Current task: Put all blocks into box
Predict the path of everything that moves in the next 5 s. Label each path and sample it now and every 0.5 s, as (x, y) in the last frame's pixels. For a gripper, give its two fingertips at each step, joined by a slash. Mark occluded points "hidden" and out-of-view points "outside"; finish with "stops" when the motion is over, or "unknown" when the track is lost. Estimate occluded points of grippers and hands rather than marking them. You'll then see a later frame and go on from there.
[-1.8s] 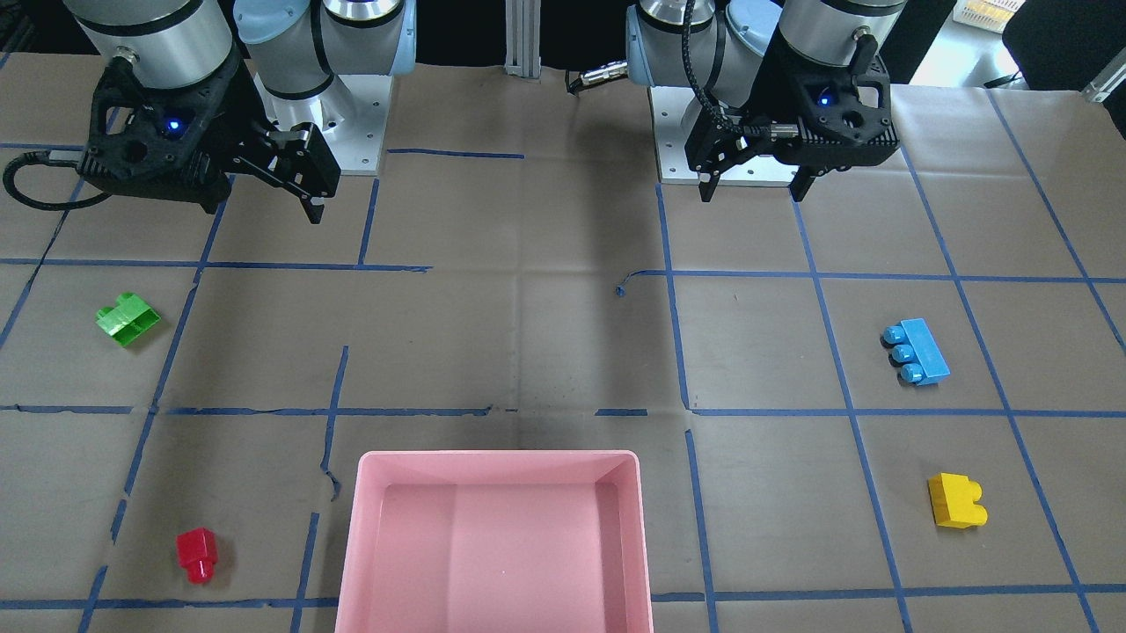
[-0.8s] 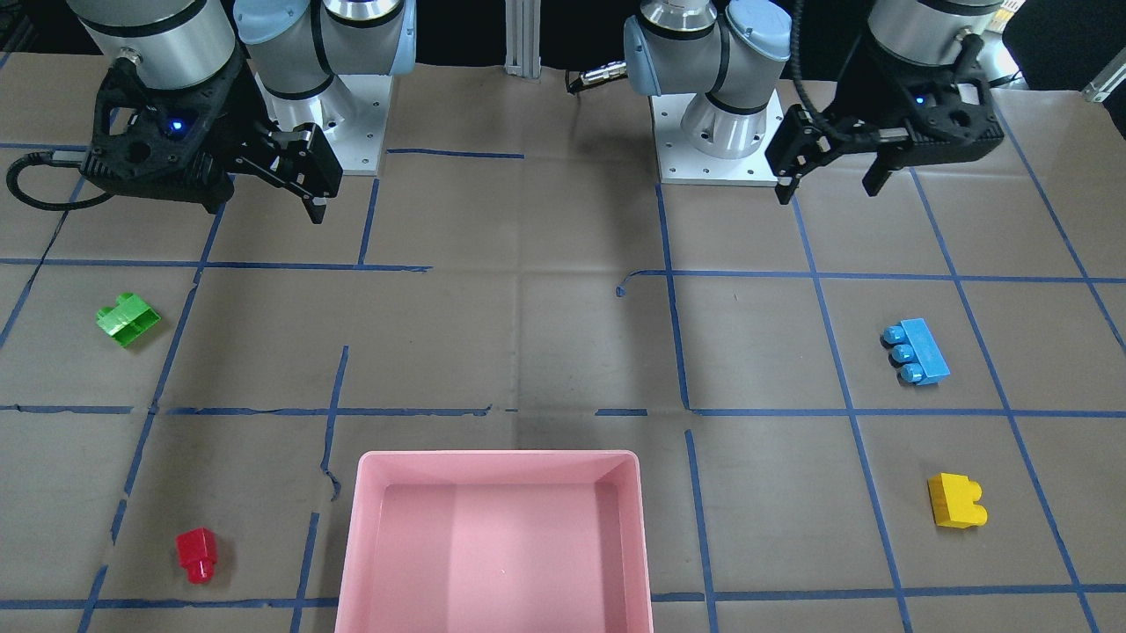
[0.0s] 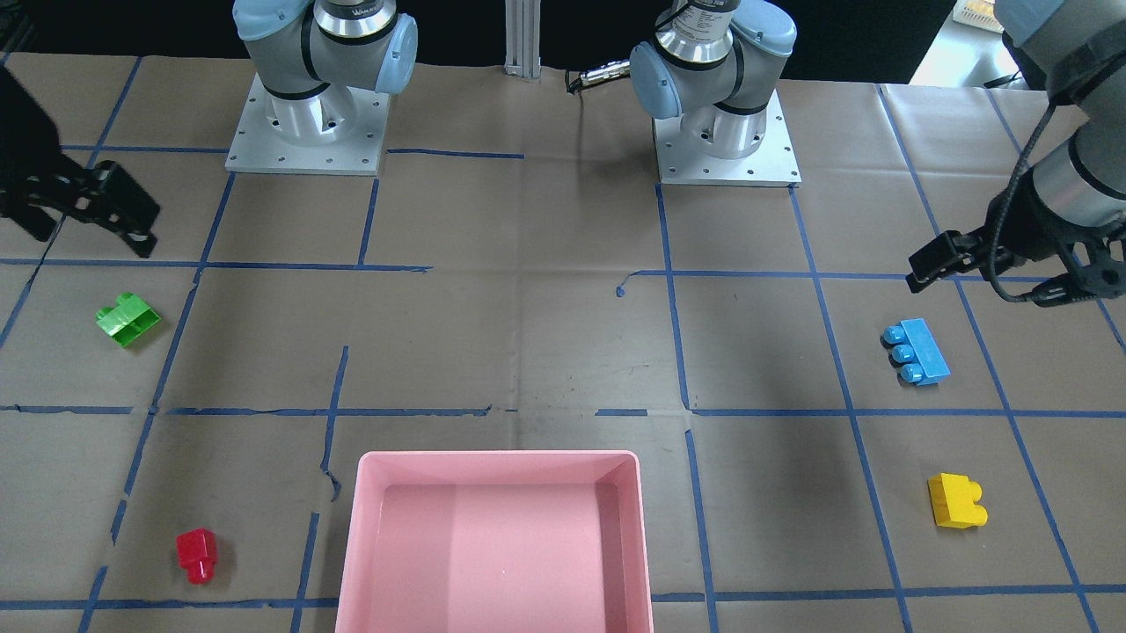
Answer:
green block: (128, 318) (128, 318) (128, 318) (128, 318) (128, 318) (129, 318) (130, 318) (132, 318) (96, 328) (61, 338) (32, 356)
blue block: (915, 352) (915, 352) (915, 352) (915, 352) (915, 352) (913, 361) (909, 391) (904, 420) (776, 469) (647, 518) (558, 555)
robot's left gripper: (975, 276)/(907, 287) (985, 342)/(924, 349) (956, 361)/(903, 369) (943, 359)/(893, 368) (927, 354)/(880, 362) (920, 356)/(887, 361) (928, 373)/(892, 375) (878, 441)/(831, 431) (736, 504)/(685, 484) (630, 544)/(578, 524) (577, 569)/(528, 548)
robot's right gripper: (155, 252)/(61, 239) (9, 261)/outside (9, 270)/outside (64, 298)/(11, 270) (114, 324)/(69, 293) (132, 343)/(89, 313) (145, 337)/(101, 307) (146, 333)/(108, 308) (138, 329)/(107, 309) (92, 342)/(58, 321) (46, 371)/outside

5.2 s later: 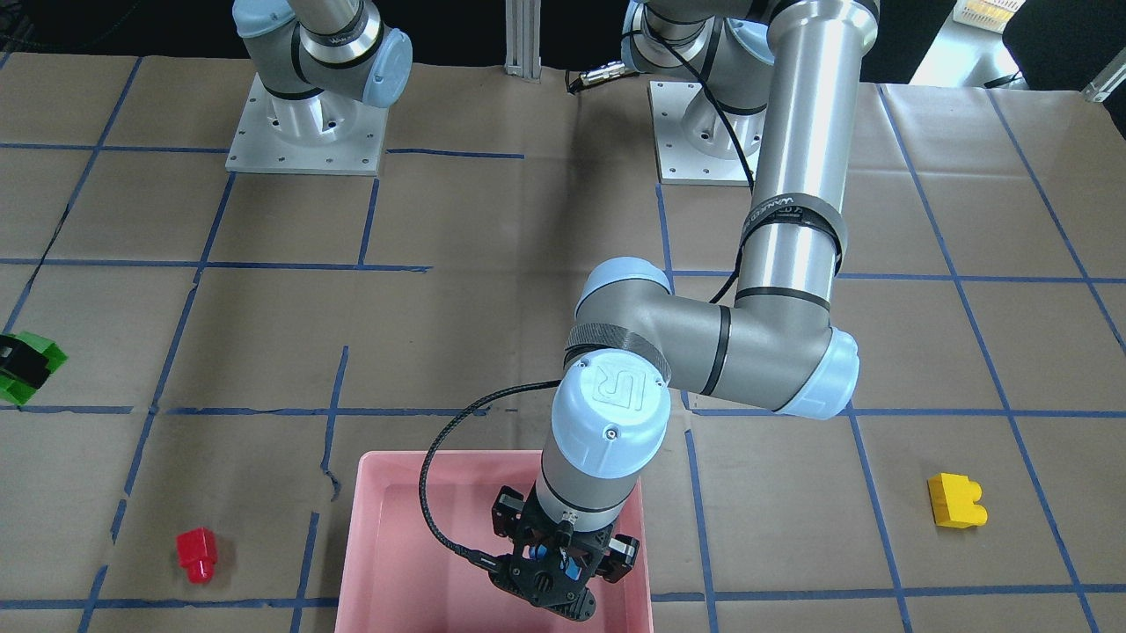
green block: (26, 368) (89, 418) (223, 468) (358, 518) (406, 542) (410, 553) stops
yellow block: (957, 501) (957, 501) (957, 501) (957, 501) (957, 501) (957, 501) (955, 495) (938, 486) (902, 497) (865, 509) (796, 527)
robot's left gripper: (577, 573)/(526, 551) (675, 580)/(593, 555) (890, 552)/(806, 546) (1009, 531)/(930, 517) (1033, 528)/(960, 504) (1006, 534)/(938, 507) (989, 530)/(933, 508) (958, 509)/(946, 505) (955, 497)/(954, 497) (935, 511)/(935, 511) (845, 551)/(844, 551)
robot's right gripper: (46, 383)/outside (99, 427)/(36, 416) (260, 464)/(196, 459) (408, 512)/(350, 513) (446, 544)/(380, 547) (460, 535)/(378, 539) (405, 499)/(318, 501) (273, 513)/(182, 532) (231, 547)/(143, 579) (220, 573)/(139, 604) (221, 572)/(143, 600)

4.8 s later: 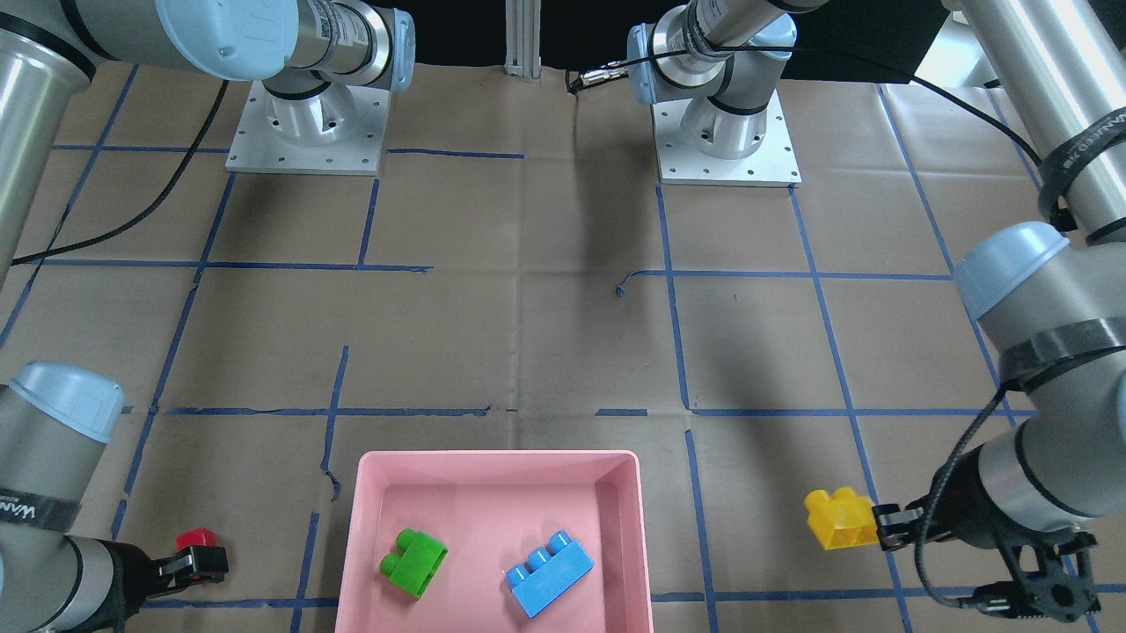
yellow block: (841, 517) (707, 548) (614, 572) (605, 585) (596, 597) stops
red block: (197, 554) (197, 554) (191, 555) (172, 560) (152, 565) (204, 554) (292, 536) (382, 532) (471, 527) (501, 526) (501, 526)
robot's left gripper: (887, 538)/(887, 538) (746, 574)/(746, 574) (652, 588)/(641, 589) (672, 546)/(602, 552) (724, 428)/(640, 430) (760, 317)/(671, 317) (773, 269)/(683, 268) (797, 226)/(711, 228) (799, 217)/(714, 219) stops
robot's right gripper: (222, 573)/(143, 602) (221, 569)/(147, 597) (225, 564)/(163, 587) (218, 566)/(177, 580) (188, 583)/(162, 592) (171, 592)/(139, 601) (315, 563)/(284, 566) (441, 557)/(415, 557) (466, 561)/(402, 558) (432, 515)/(345, 510) (329, 387)/(234, 385)

